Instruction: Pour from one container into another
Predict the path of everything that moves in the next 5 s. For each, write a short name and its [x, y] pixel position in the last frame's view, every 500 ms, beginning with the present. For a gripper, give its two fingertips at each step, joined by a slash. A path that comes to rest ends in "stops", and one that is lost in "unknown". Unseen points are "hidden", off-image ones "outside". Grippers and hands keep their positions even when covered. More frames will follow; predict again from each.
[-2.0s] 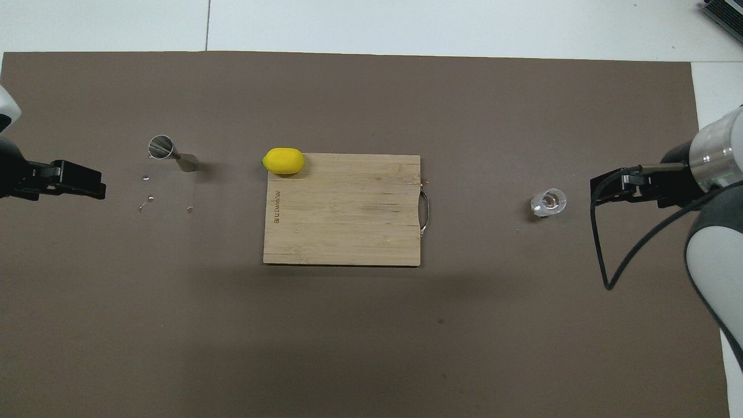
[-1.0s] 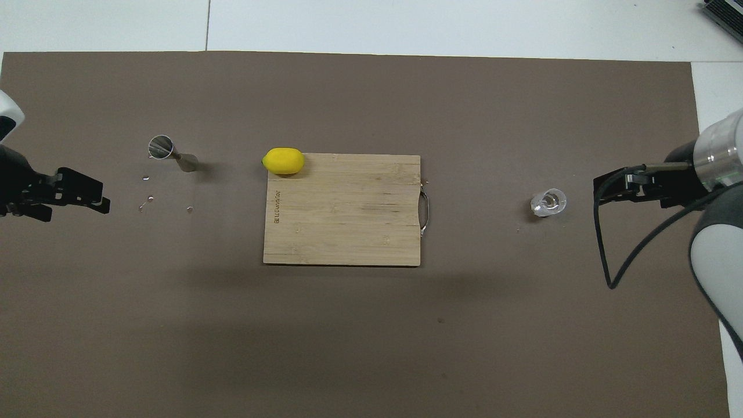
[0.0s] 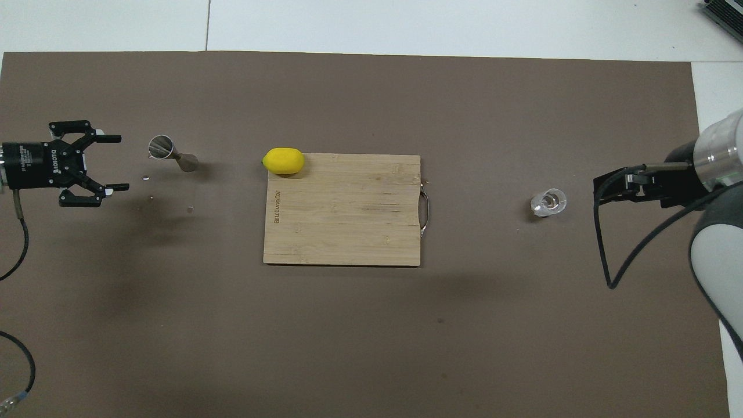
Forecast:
steel jigger: [173, 153] [173, 153] [173, 153] [173, 153] [173, 153] [186, 147] [250, 132] [339, 143] [369, 162] [387, 173] [387, 177]
robot's left gripper: [118, 139]/[126, 184] [124, 136]/[141, 171] [141, 128]/[161, 162] [151, 129]/[169, 161] [161, 134]/[171, 152] [164, 124]/[173, 143] [247, 112]/[254, 135] [344, 122]/[353, 145] [384, 153]/[395, 174] [388, 158]/[399, 179] [387, 159]/[398, 180]
robot's right gripper: [661, 200]/[599, 198] [661, 200]/[599, 198] [661, 200]/[599, 198] [661, 200]/[599, 198] [661, 200]/[599, 198] [661, 200]/[599, 198] [657, 201]/[595, 199] [660, 201]/[598, 193] [643, 213]/[593, 177] [609, 211]/[591, 161] [599, 212]/[587, 167]

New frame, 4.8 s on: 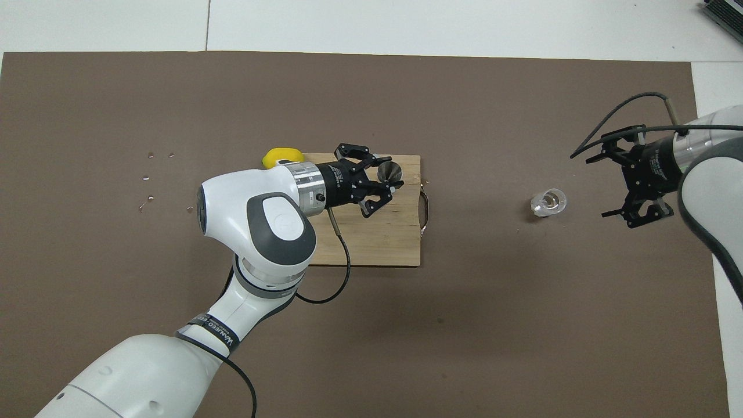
small clear glass: [548, 203] [548, 203] [548, 203] [548, 203] [548, 203] [548, 203] [548, 203] [554, 196] [534, 171] [486, 155] [446, 154]
robot's left gripper: [389, 160]/[400, 180] [380, 150]/[399, 186] [363, 144]/[377, 191] [277, 127]/[280, 177] [180, 92]/[178, 145] [158, 111]/[124, 150] [143, 160]/[90, 167] [114, 196]/[53, 195] [108, 194]/[47, 194] [98, 200]/[33, 199] [99, 204]/[34, 203]
robot's right gripper: [603, 213]/[590, 166] [596, 217]/[586, 175] [583, 226]/[574, 186] [566, 227]/[558, 188] [559, 227]/[553, 188] [549, 227]/[541, 188] [543, 219]/[538, 193] [552, 203]/[549, 181] [523, 180]/[522, 157] [481, 166]/[481, 141] [439, 175]/[438, 151]

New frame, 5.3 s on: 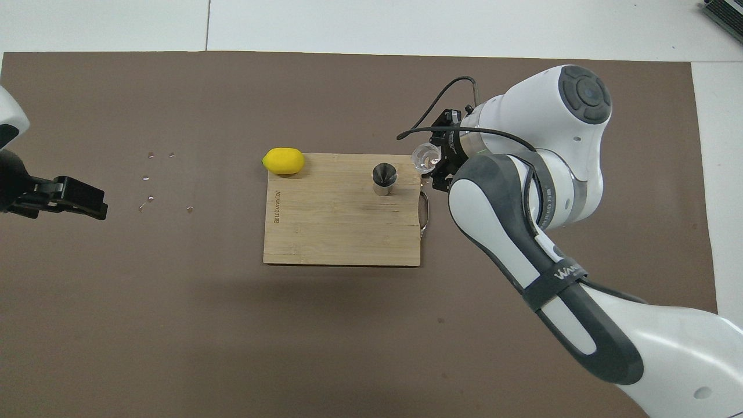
small clear glass: [426, 159] [404, 151] [409, 157] [410, 154] [398, 173] [399, 173] [400, 172] [402, 171] [404, 168] [423, 159] [453, 159]
robot's right gripper: [427, 175]/[426, 151] [407, 166]/[406, 142] [415, 171]/[412, 147] [412, 172]/[408, 149] [406, 178]/[400, 155] [407, 178]/[400, 155] [410, 176]/[403, 153] [413, 175]/[406, 152] [414, 173]/[406, 149] [420, 171]/[416, 147] [453, 175]/[450, 152]

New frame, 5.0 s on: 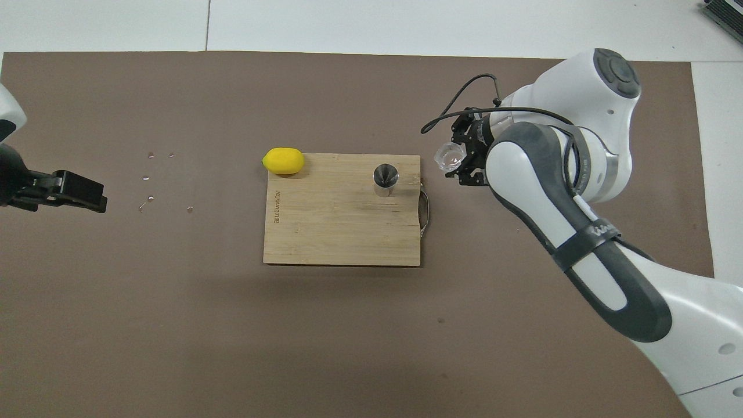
small clear glass: [450, 158] [490, 176] [529, 194] [550, 205] stops
robot's right gripper: [449, 174]/[446, 151] [499, 197]/[495, 176] [529, 208]/[524, 187] [549, 217]/[545, 196] [555, 228]/[547, 192] [584, 216]/[574, 174] [579, 217]/[549, 184] [586, 206]/[542, 191] [630, 189]/[573, 176] [644, 181]/[583, 168] [659, 186]/[596, 172]

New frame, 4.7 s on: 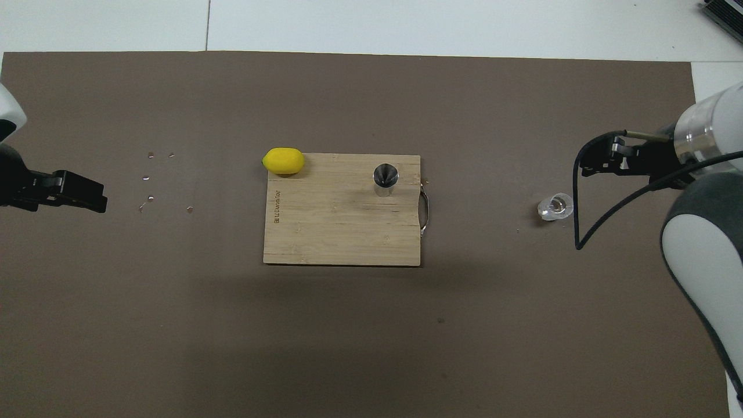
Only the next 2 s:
robot's right gripper: [649, 182]/[588, 170] [664, 192]/[600, 180] [656, 197]/[592, 187] [655, 201]/[591, 190] [652, 205]/[589, 195]

